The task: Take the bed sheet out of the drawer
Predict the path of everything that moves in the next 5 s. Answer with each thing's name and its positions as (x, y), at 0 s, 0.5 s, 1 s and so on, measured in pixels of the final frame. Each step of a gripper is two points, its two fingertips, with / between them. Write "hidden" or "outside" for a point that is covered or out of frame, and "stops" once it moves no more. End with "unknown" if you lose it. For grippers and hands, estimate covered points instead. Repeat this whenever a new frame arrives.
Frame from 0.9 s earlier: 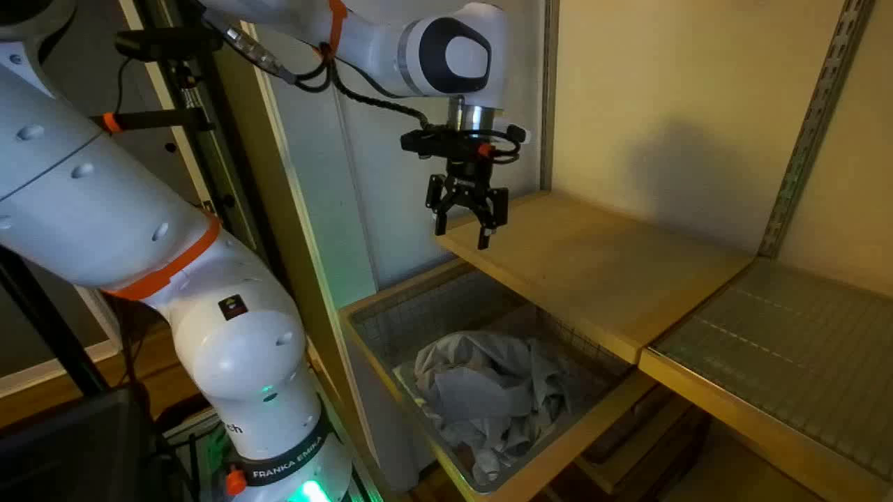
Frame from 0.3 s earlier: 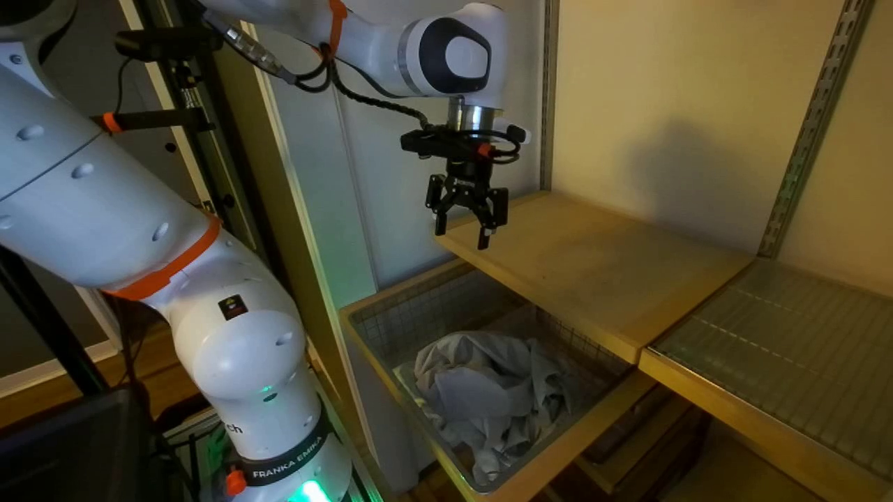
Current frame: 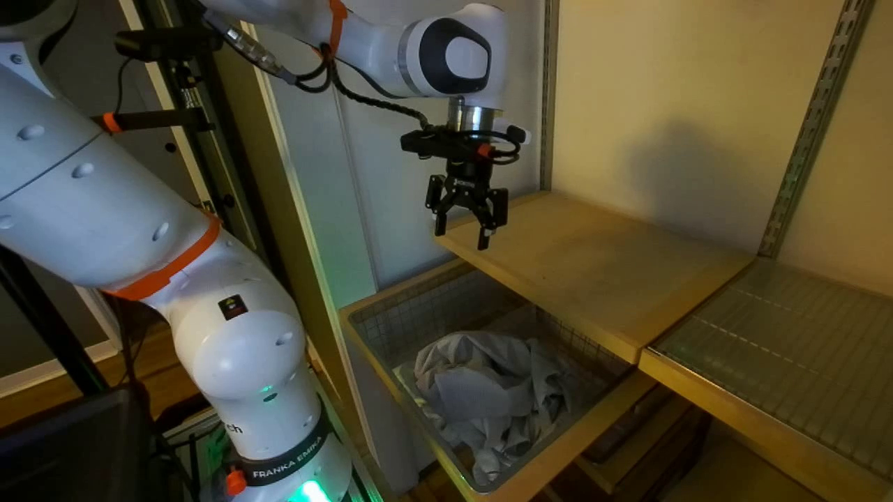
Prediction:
gripper: (482, 250)/(442, 237) (469, 282)/(429, 267) (470, 316)/(430, 302) (511, 333)/(469, 319) (533, 350)/(495, 332) (540, 386)/(498, 372) (552, 397)/(523, 395) (547, 404)/(542, 404) (562, 388)/(535, 389) (542, 389)/(532, 388) (517, 403)/(517, 403)

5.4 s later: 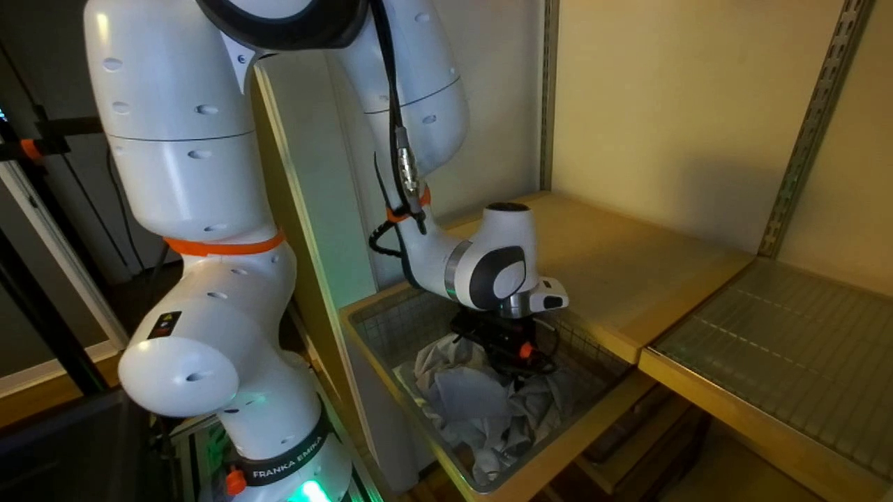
grey bed sheet: (490, 385) (491, 376) (491, 356) (505, 326) (507, 321) (532, 262) (595, 185) (641, 138) (621, 203) (612, 228) (614, 230)
gripper: (518, 386)/(517, 386) (502, 346)/(502, 345) (496, 280)/(496, 279) (520, 193)/(519, 193) (523, 192)/(522, 191) (592, 107)/(591, 107) outside outside (611, 98)/(610, 98) (593, 183)/(592, 183) (582, 213)/(571, 212)

